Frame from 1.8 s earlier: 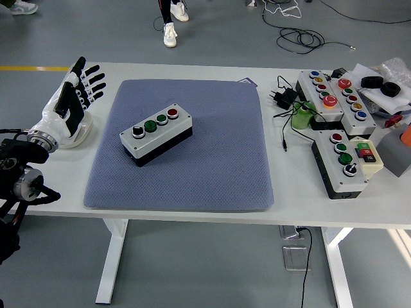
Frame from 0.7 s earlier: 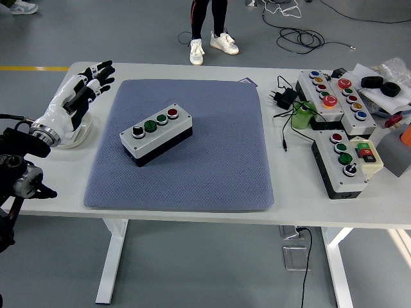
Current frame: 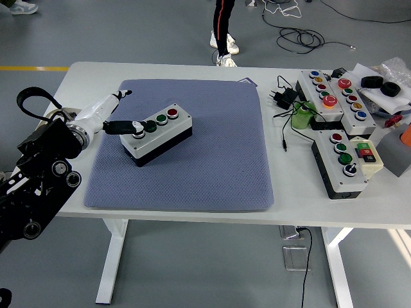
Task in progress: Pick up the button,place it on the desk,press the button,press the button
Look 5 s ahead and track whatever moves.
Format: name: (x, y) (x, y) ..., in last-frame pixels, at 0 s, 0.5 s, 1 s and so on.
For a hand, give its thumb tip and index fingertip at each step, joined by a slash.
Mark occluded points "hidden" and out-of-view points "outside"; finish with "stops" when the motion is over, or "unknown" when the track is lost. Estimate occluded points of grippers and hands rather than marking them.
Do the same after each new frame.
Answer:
grey four-button control box: (156, 134) (156, 134) (156, 134) (155, 133) (153, 131) (160, 130) (170, 126) (184, 133) (195, 138) stops
white and black robot hand: (151, 126)/(131, 92) (160, 137)/(138, 112) (153, 146)/(138, 112) (144, 153)/(135, 113) (133, 152)/(129, 110) (140, 151)/(138, 112) (148, 145)/(149, 107) (160, 151)/(166, 114) (170, 153)/(178, 117) (170, 153)/(178, 117) (174, 156)/(175, 120)

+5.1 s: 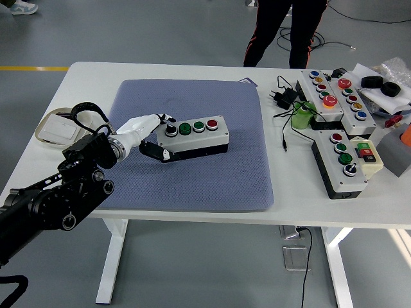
white and black robot hand: (176, 157)/(175, 121) (179, 146)/(167, 103) (176, 151)/(166, 108) (168, 147)/(157, 101) (175, 137)/(165, 88) (195, 111)/(189, 55) (189, 132)/(192, 108) (191, 143)/(200, 121) (187, 146)/(196, 122) (185, 152)/(196, 124) (191, 138)/(200, 115)

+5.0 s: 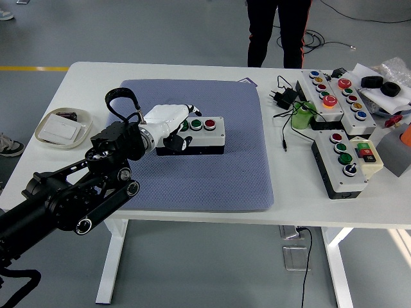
white and black robot hand: (191, 138)/(200, 115) (194, 142)/(204, 117) (197, 144)/(206, 120) (198, 147)/(207, 122) (200, 150)/(205, 122) (200, 152)/(203, 123) (198, 146)/(203, 118) (188, 112)/(189, 81) (149, 63)/(138, 40) (76, 37)/(91, 47) (71, 48)/(90, 58)

